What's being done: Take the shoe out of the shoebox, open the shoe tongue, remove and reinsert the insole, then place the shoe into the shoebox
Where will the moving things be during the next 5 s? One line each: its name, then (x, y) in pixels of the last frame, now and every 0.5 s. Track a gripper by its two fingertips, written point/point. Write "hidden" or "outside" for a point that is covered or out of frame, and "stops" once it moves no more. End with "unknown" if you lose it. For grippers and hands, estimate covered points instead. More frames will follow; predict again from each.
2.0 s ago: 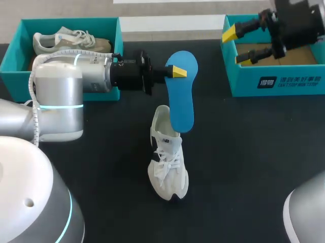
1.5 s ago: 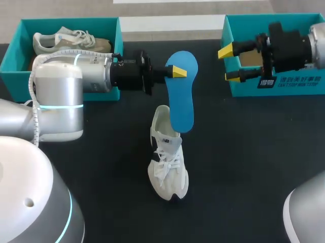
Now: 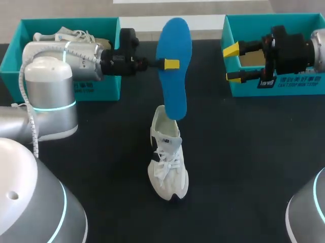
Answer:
blue and black insole: (174, 67) (171, 66) (168, 64) (167, 63) (168, 67) (169, 66) (174, 64) (184, 62) (188, 62) (193, 61) (197, 59)
robot's left gripper: (179, 66)/(179, 66) (175, 65)/(175, 66) (173, 71)/(173, 72) (172, 66)/(172, 68) (172, 68)/(172, 70) (172, 69)/(172, 70) (177, 68)/(176, 69) (188, 66)/(188, 67) (192, 65)/(192, 67) (197, 64)/(197, 65) (190, 56)/(190, 69)
robot's right gripper: (223, 58)/(226, 78) (223, 58)/(226, 78) (223, 58)/(226, 78) (223, 57)/(226, 78) (223, 58)/(226, 78) (222, 59)/(224, 80) (203, 66)/(206, 85) (192, 71)/(195, 82) (189, 74)/(190, 78) (188, 75)/(188, 76) (191, 74)/(191, 75)

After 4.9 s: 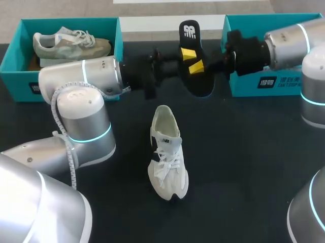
blue and black insole: (196, 60) (204, 53) (202, 47) (202, 46) (199, 44) (198, 43) (198, 43) (198, 43) (188, 49) (179, 57) (173, 65)
robot's left gripper: (195, 58)/(194, 68) (167, 56)/(167, 81) (153, 62)/(155, 87) (153, 62)/(155, 87) (149, 65)/(152, 92) (144, 67)/(147, 97) (145, 66)/(148, 96) (145, 66)/(148, 97) (138, 78)/(141, 107) (135, 99)/(136, 126) (140, 112)/(141, 138)
robot's right gripper: (190, 74)/(190, 75) (198, 66)/(198, 67) (195, 64)/(195, 65) (195, 64)/(195, 64) (193, 63)/(193, 64) (192, 65)/(192, 65) (192, 65)/(192, 65) (192, 65)/(192, 65) (185, 71)/(185, 71) (174, 77)/(174, 77) (175, 78)/(175, 78)

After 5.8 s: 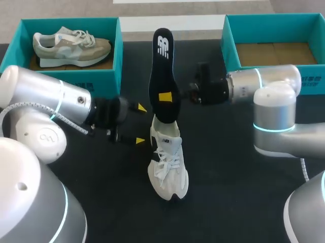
blue and black insole: (164, 77) (162, 77) (162, 77) (162, 81) (162, 90) (163, 98) (164, 106) (165, 109) (164, 118) (165, 124) (166, 127)
robot's right gripper: (159, 99)/(159, 99) (158, 99)/(158, 99) (158, 99)/(158, 99) (158, 101)/(158, 100) (157, 111)/(157, 110) (158, 123)/(158, 122) (158, 132)/(158, 131) (158, 120)/(158, 116) (161, 126)/(161, 125) (159, 133)/(159, 132) (162, 120)/(162, 120)

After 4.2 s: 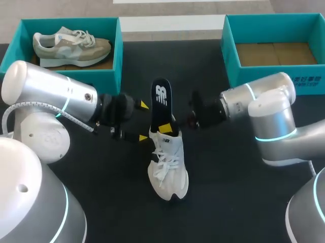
blue and black insole: (164, 124) (166, 125) (166, 130) (166, 141) (168, 141) (169, 147) (169, 150) stops
robot's right gripper: (160, 133)/(160, 132) (159, 125)/(160, 123) (162, 125)/(162, 125) (162, 137)/(162, 137) (162, 125)/(162, 124) (162, 132)/(162, 132) (161, 136)/(161, 136) (161, 129)/(162, 128) (159, 114)/(160, 111) (164, 99)/(167, 96) (175, 102)/(175, 102)

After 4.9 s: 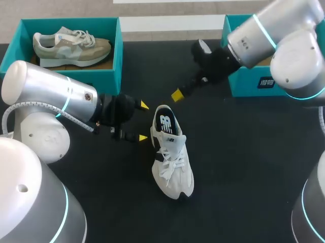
robot's left gripper: (146, 113)/(145, 139) (146, 113)/(145, 139) (146, 114)/(145, 139) (127, 102)/(128, 128) (120, 97)/(122, 123) stops
robot's right gripper: (173, 101)/(173, 101) (175, 100)/(175, 100) (173, 108)/(173, 108) (165, 123)/(165, 123) (166, 130)/(166, 130) (166, 137)/(166, 137) (166, 121)/(166, 121) (166, 128)/(166, 128) (169, 121)/(169, 121) (174, 129)/(174, 129) (170, 133)/(170, 133)

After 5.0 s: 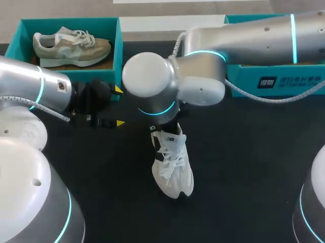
robot's right gripper: (170, 133)/(170, 133) (175, 127)/(175, 127) (175, 131)/(175, 131) (172, 134)/(172, 134) (173, 128)/(173, 128) (169, 129)/(169, 129) (169, 137)/(169, 137) (167, 131)/(167, 131) (171, 137)/(171, 137) (162, 143)/(180, 141) (158, 144)/(185, 141)

